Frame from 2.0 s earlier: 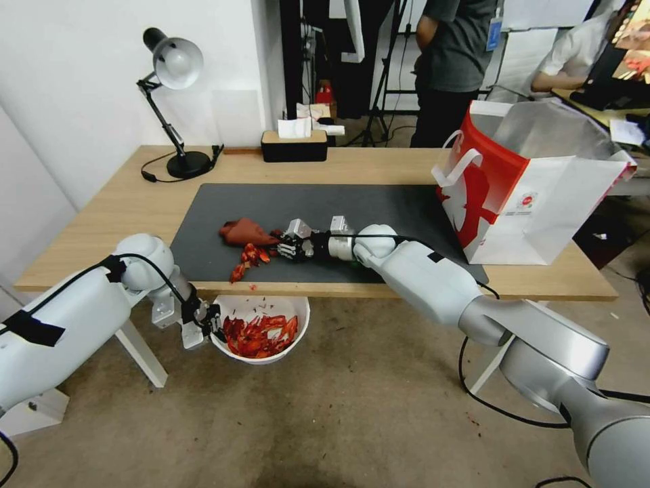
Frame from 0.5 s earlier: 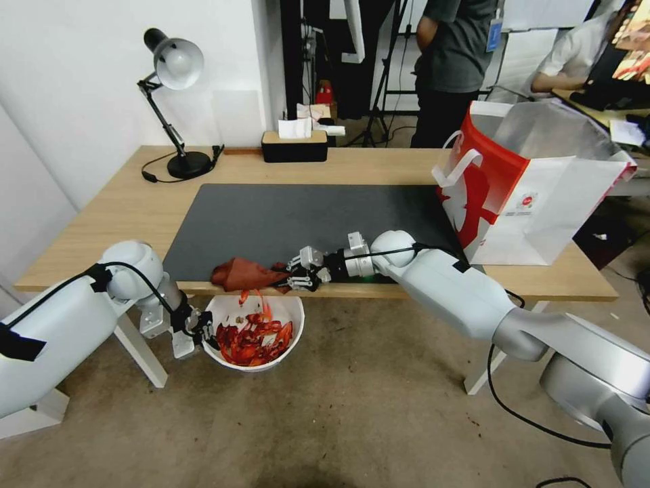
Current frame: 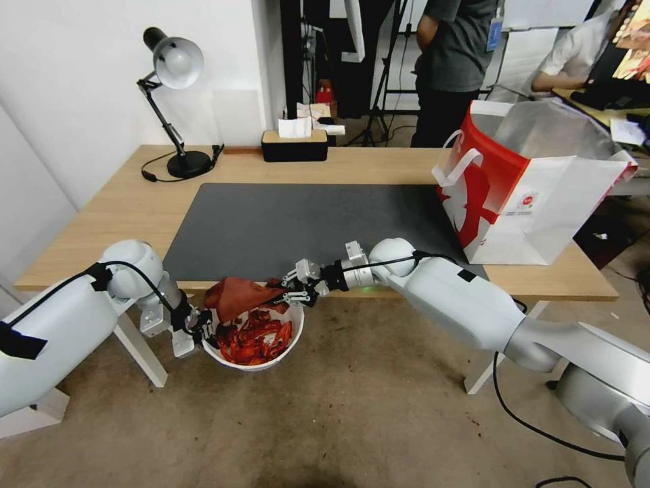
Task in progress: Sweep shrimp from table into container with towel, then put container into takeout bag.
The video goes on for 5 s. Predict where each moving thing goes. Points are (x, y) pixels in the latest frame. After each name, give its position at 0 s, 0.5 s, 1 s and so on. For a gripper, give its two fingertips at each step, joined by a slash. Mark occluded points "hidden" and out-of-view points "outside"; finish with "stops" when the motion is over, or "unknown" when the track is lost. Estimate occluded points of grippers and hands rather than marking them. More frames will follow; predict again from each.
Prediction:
reddish-brown towel: (243, 297) (251, 224) (376, 197) (382, 206) (384, 217) (386, 222) stops
white round container: (253, 328) (253, 330) (253, 337) (259, 341) (258, 340) (256, 343) (251, 347) (250, 349) (247, 374) (245, 343) (254, 309)
red shrimp pieces: (255, 339) (254, 340) (254, 348) (259, 354) (257, 353) (255, 357) (250, 362) (251, 363) (249, 388) (250, 357) (260, 324)
robot's left gripper: (216, 346)/(216, 346) (216, 349)/(216, 349) (215, 357)/(215, 358) (221, 361)/(220, 361) (220, 360)/(220, 360) (220, 364)/(219, 364) (212, 372)/(212, 372) (213, 376)/(212, 376) (204, 397)/(204, 397) (195, 372)/(194, 372) (205, 318)/(204, 318)
robot's right gripper: (263, 296)/(263, 299) (277, 212)/(275, 214) (382, 203)/(379, 204) (396, 207)/(379, 210) (411, 208)/(373, 215) (417, 206)/(375, 211) (453, 288)/(406, 293) (461, 332)/(412, 330) (458, 332)/(408, 330) (453, 336)/(404, 335) (454, 340)/(405, 339)

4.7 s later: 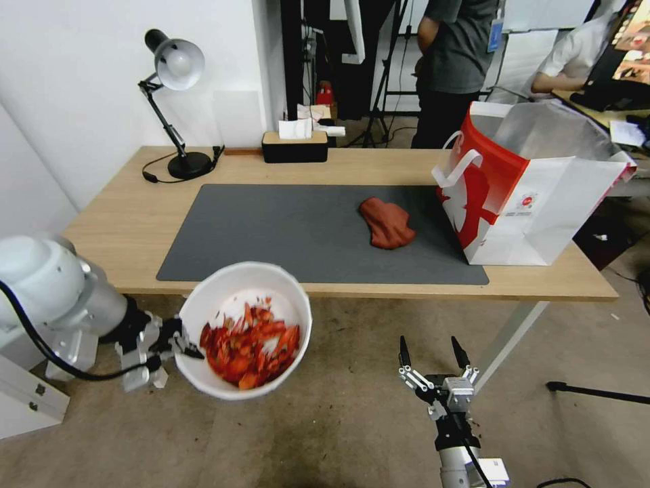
white round container: (244, 330) (261, 294) (278, 259) (305, 220) (369, 169) (425, 121) (477, 106) (529, 90) (540, 109) (532, 136) hidden
red shrimp pieces: (250, 345) (267, 310) (285, 275) (311, 237) (370, 187) (424, 140) (475, 128) (525, 117) hidden hidden hidden
robot's left gripper: (200, 351)/(200, 351) (207, 304)/(207, 304) (238, 287)/(238, 288) (279, 256)/(279, 256) (344, 208)/(344, 209) (397, 151)/(397, 152) (451, 123)/(451, 124) (506, 140)/(506, 140) (490, 156)/(490, 157) (513, 130)/(494, 157) (505, 95)/(482, 149)
robot's right gripper: (453, 339)/(404, 338) (454, 340)/(404, 339) (456, 345)/(405, 342) (461, 349)/(410, 345) (460, 351)/(409, 347) (462, 355)/(410, 351) (458, 351)/(407, 349) (457, 352)/(406, 351) (457, 355)/(407, 353) (453, 354)/(403, 353) (451, 346)/(402, 348)

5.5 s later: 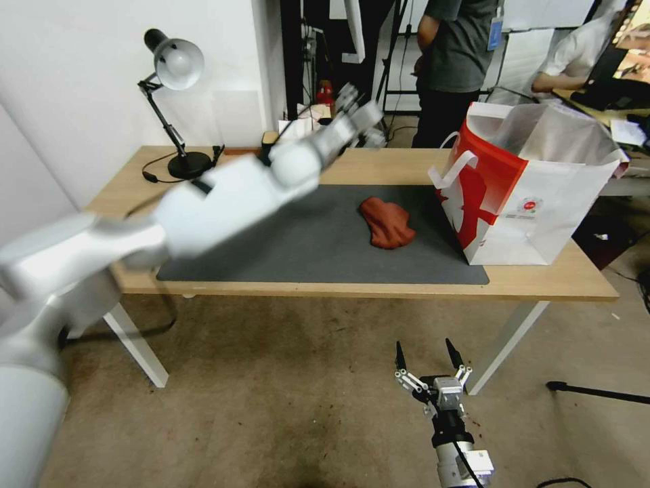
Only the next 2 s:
robot's left gripper: (390, 73)/(410, 117) (282, 163)/(319, 182) (214, 203)/(258, 219) (167, 285)/(218, 292) (165, 316)/(217, 319)
robot's right gripper: (446, 340)/(399, 343) (447, 334)/(400, 337) (449, 335)/(401, 338) (456, 322)/(407, 323) (454, 305)/(406, 306)

